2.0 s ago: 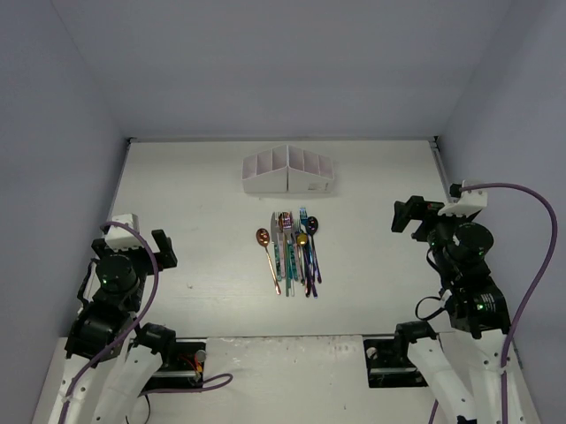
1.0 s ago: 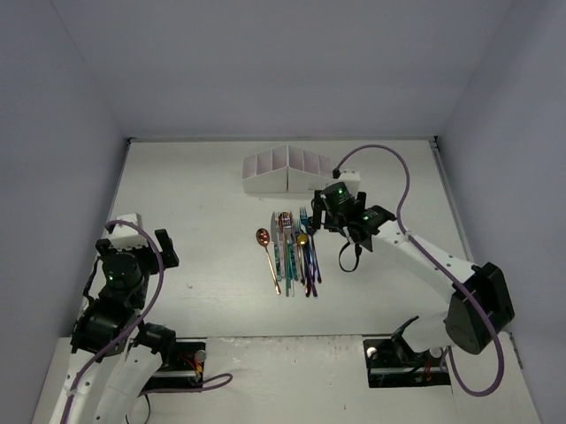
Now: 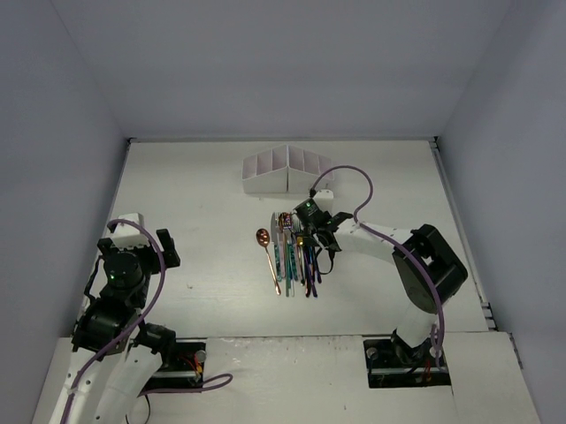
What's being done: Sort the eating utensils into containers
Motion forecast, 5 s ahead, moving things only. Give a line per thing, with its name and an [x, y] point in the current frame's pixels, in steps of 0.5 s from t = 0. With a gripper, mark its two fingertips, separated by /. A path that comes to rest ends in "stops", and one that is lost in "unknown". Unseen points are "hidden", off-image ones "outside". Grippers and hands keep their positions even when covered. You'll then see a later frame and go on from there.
black spoon: [314, 245] [314, 245] [313, 245] [313, 245] [313, 245] [313, 245] [314, 245] [317, 243] [319, 243] [319, 244] [320, 232]
robot's right gripper: [312, 239]/[316, 239] [315, 242]/[316, 243] [315, 242]/[317, 242] [318, 240]/[322, 240] [322, 239]/[325, 239] [319, 236]/[321, 236] [318, 237]/[320, 237] [323, 236]/[325, 236] [321, 237]/[323, 237] [321, 240]/[321, 240] [325, 227]/[325, 227]

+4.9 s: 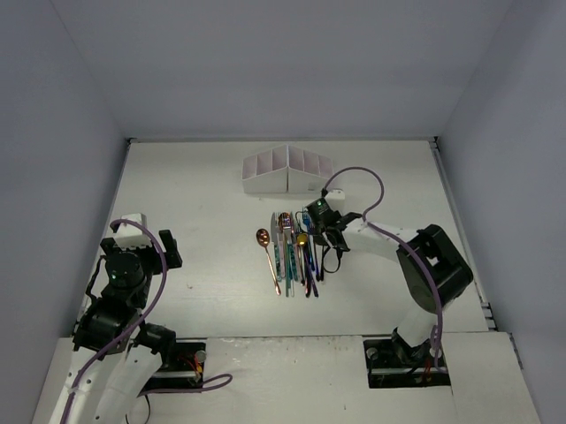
black spoon: [321, 242] [314, 165] [304, 119] [294, 134] [300, 146] stops
gold spoon with purple handle: [308, 262] [308, 262] [308, 262] [308, 262] [308, 262] [308, 262] [308, 262] [308, 262] [308, 262] [310, 251] [306, 185]
robot's right gripper: [325, 238]/[325, 238] [323, 139]/[323, 139] [303, 114]/[303, 114] [294, 127]/[294, 127] [295, 150]/[297, 150] [301, 147]/[310, 147] [317, 236]/[323, 235] [309, 255]/[313, 254] [307, 256]/[311, 255] [308, 253]/[308, 253] [302, 215]/[302, 215]

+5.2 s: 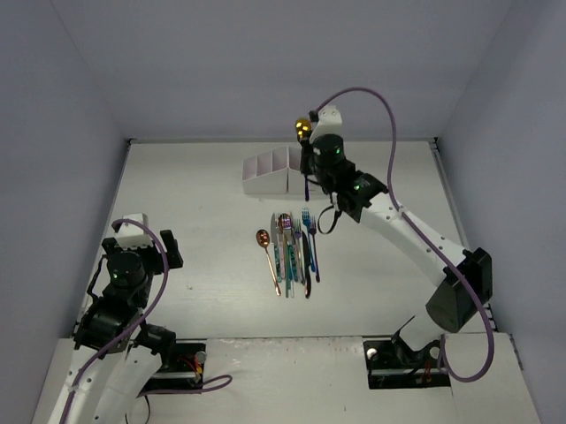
gold spoon with purple handle: [304, 154] [300, 120] [295, 137] [294, 148] hidden [294, 148] stops
copper spoon: [269, 256] [269, 256] [269, 256] [269, 256] [269, 256] [269, 256] [267, 256] [264, 255] [277, 192] [302, 112] [297, 136]
robot's left gripper: [141, 243]/[174, 238] [141, 243]/[174, 238] [142, 243]/[175, 238] [154, 241]/[186, 239] [156, 241]/[188, 240] [148, 242]/[181, 238] stops
robot's right gripper: [305, 150]/[305, 150] [299, 119]/[299, 119] [295, 141]/[295, 141] [300, 142]/[309, 142] [267, 197]/[277, 194] [269, 255]/[275, 253] [265, 255]/[271, 253] [264, 253]/[264, 253] [249, 191]/[249, 191] [305, 99]/[305, 99] [298, 132]/[298, 132]

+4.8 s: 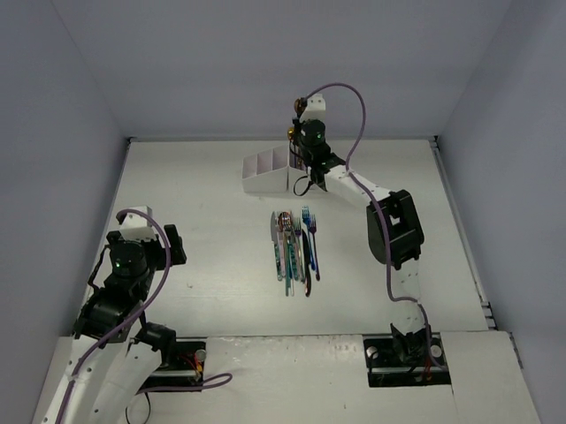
copper spoon: [299, 129] [294, 149] hidden hidden [294, 149] stops
iridescent spoon: [287, 240] [287, 240] [287, 240] [287, 240] [287, 240] [288, 240] [288, 240] [288, 240] [288, 240] [297, 240] [307, 236]
blue fork: [309, 236] [309, 236] [309, 236] [309, 236] [314, 237] [340, 240] [353, 242] stops
purple fork: [315, 245] [315, 245] [315, 245] [315, 245] [319, 246] [342, 250] [353, 252] stops
dark metal knife: [307, 265] [307, 265] [307, 265] [307, 265] [309, 265] [319, 268] [324, 269] stops
iridescent fork: [299, 248] [299, 248] [299, 248] [299, 248] [304, 249] [323, 251] [332, 253] stops
knife with pink handle: [295, 246] [295, 246] [295, 246] [296, 246] [301, 247] [318, 247] [326, 247] stops
fork with green marbled handle: [290, 247] [290, 247] [290, 247] [292, 247] [296, 247] [313, 244] [321, 243] stops
teal chopstick: [288, 259] [288, 259] [288, 259] [288, 259] [288, 259] [288, 259] [288, 259] [288, 259] [288, 259] [294, 258] [307, 257]
white chopstick: [292, 267] [292, 267] [292, 267] [292, 267] [293, 266] [301, 260] [305, 258] [305, 258] [305, 258] [306, 258] [315, 257]
robot's right gripper: [300, 124]/[300, 124] [297, 144]/[300, 144] [292, 148]/[301, 148] [293, 233]/[304, 230] [293, 245]/[306, 242] [313, 242]/[326, 240] [304, 238]/[315, 236] [291, 240]/[298, 239] [288, 239]/[295, 238] [297, 237]/[302, 236] [308, 235]/[308, 235]

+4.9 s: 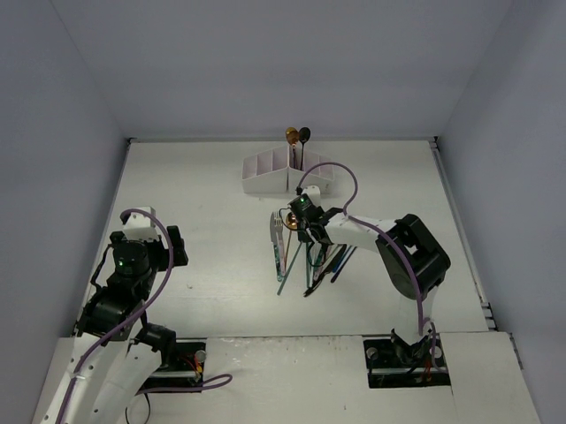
iridescent spoon: [307, 238] [308, 232] [309, 226] [307, 227] [306, 227] [306, 227] [307, 226] [306, 217] [302, 154] [301, 138] [301, 127]
teal chopstick: [307, 258] [307, 252] [307, 246] [304, 248] stops
robot's right gripper: [308, 235]/[308, 235] [308, 235]/[308, 235] [306, 221]/[306, 221] [304, 224]/[308, 223] [309, 225]/[313, 225] [308, 222]/[311, 222] [306, 223]/[310, 223] [308, 223]/[308, 223] [303, 143]/[303, 143] [303, 108]/[303, 108] [303, 131]/[303, 131]

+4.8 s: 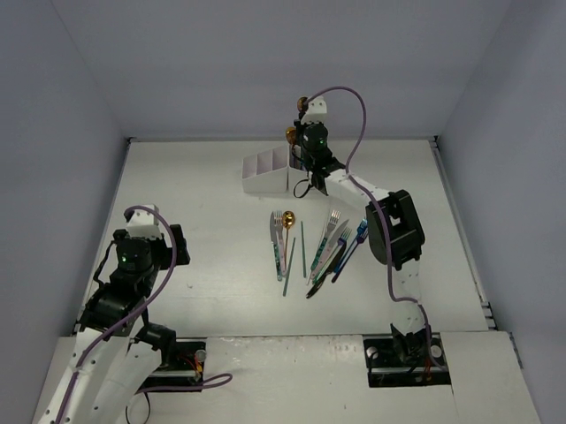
iridescent spoon: [301, 127] hidden hidden hidden [303, 149] [303, 149] [303, 149] hidden [303, 149] hidden [303, 149]
gold spoon: [287, 238] [287, 238] [287, 238] [287, 238] [287, 238] [287, 237] [290, 200] [298, 137] [303, 121] [301, 143] [302, 148]
robot's left gripper: [151, 242]/[183, 239] [150, 242]/[183, 239] [149, 242]/[182, 239] [149, 242]/[182, 239] [149, 242]/[182, 239] [149, 242]/[182, 239] [149, 242]/[182, 239] [149, 242]/[182, 239] [150, 242]/[182, 239] [150, 242]/[183, 239] [169, 224]/[200, 218]
robot's right gripper: [303, 122]/[303, 122] [297, 145]/[302, 145] [283, 155]/[293, 155] [288, 220]/[294, 220] [288, 232]/[292, 232] [289, 234]/[289, 234] [290, 205]/[290, 205] [315, 120]/[315, 120] [302, 114]/[302, 114] [299, 148]/[303, 148] [318, 133]/[331, 134]

